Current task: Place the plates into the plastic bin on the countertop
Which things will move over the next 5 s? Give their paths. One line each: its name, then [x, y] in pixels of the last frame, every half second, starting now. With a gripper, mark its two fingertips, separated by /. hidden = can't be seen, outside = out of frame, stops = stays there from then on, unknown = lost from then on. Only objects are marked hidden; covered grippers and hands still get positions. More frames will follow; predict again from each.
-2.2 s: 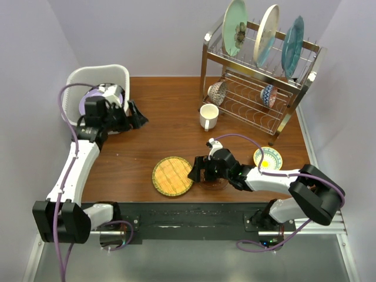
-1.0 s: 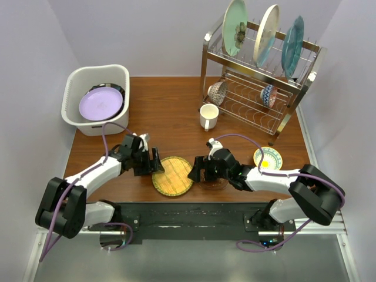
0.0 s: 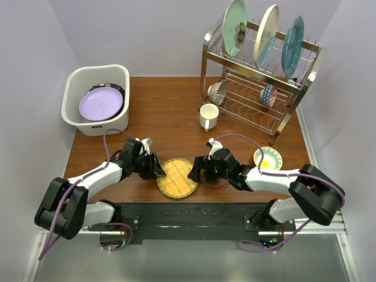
yellow woven plate: [177, 178] [179, 178] [181, 179] [180, 178] [176, 172] [171, 166] [166, 158] [161, 148] [157, 137] [146, 124] [136, 114]
robot's left gripper: [160, 176]/[165, 175] [162, 175]/[167, 174] [169, 174]/[171, 174] [169, 174]/[169, 173] [165, 168]/[166, 167] [160, 162]/[161, 162] [152, 153]/[152, 152] [149, 145]/[149, 145] [145, 135]/[146, 134] [136, 122]/[136, 122] [123, 116]/[124, 115]

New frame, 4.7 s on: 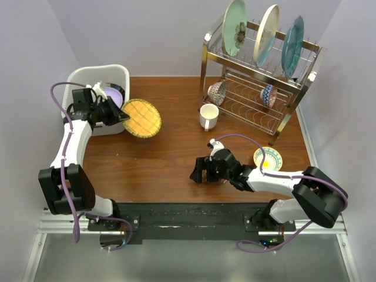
yellow woven plate: [141, 118] [133, 111] [121, 104] [111, 102] [102, 99] [99, 99] [99, 100] [100, 102] stops
robot's left gripper: [128, 117]/[129, 117] [119, 111]/[120, 110] [107, 106]/[108, 105] [98, 104]/[99, 103] [89, 104]/[90, 103] [87, 104]/[87, 103] [86, 105]/[86, 104] [89, 109]/[94, 98] [95, 107]/[104, 95] [94, 102]/[105, 91] [109, 114]/[121, 105]

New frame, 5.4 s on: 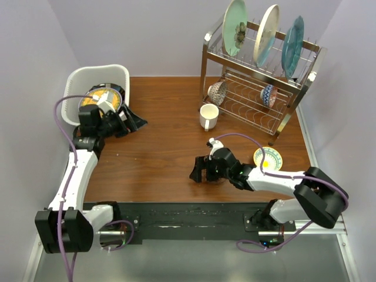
clear glass plate: [214, 169] [214, 169] [214, 169] [214, 169] [216, 170] [215, 171] [211, 170] [203, 165] [192, 159] [181, 153] [176, 145]
robot's left gripper: [134, 127]/[146, 122] [169, 154]/[181, 153] [188, 170]/[200, 171] [194, 172]/[202, 172] [200, 172]/[203, 172] [200, 173]/[200, 173] [195, 171]/[195, 171] [191, 168]/[191, 168] [179, 161]/[179, 161] [166, 155]/[166, 155] [160, 148]/[160, 148]
robot's right gripper: [190, 176]/[206, 172] [197, 169]/[214, 165] [214, 170]/[234, 169] [220, 167]/[240, 168] [218, 167]/[238, 167] [217, 167]/[237, 167] [217, 167]/[237, 168] [215, 168]/[234, 168] [214, 168]/[233, 168] stops

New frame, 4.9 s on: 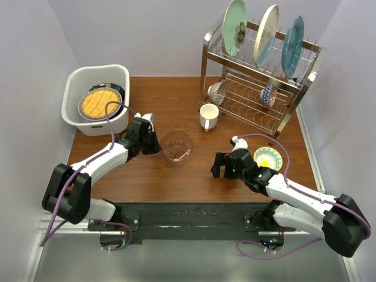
clear glass plate: [177, 147] [172, 135] [162, 119] [150, 105] [136, 100] [122, 97] [109, 95] [102, 98] [102, 101] stops
robot's left gripper: [161, 149]/[161, 149] [156, 138]/[156, 138] [148, 124]/[148, 124] [135, 113]/[135, 113] [119, 106]/[119, 106] [109, 107]/[109, 107] [96, 106]/[96, 106] [90, 109]/[90, 109] [91, 113]/[93, 111] [86, 115]/[98, 102] [88, 106]/[103, 96]

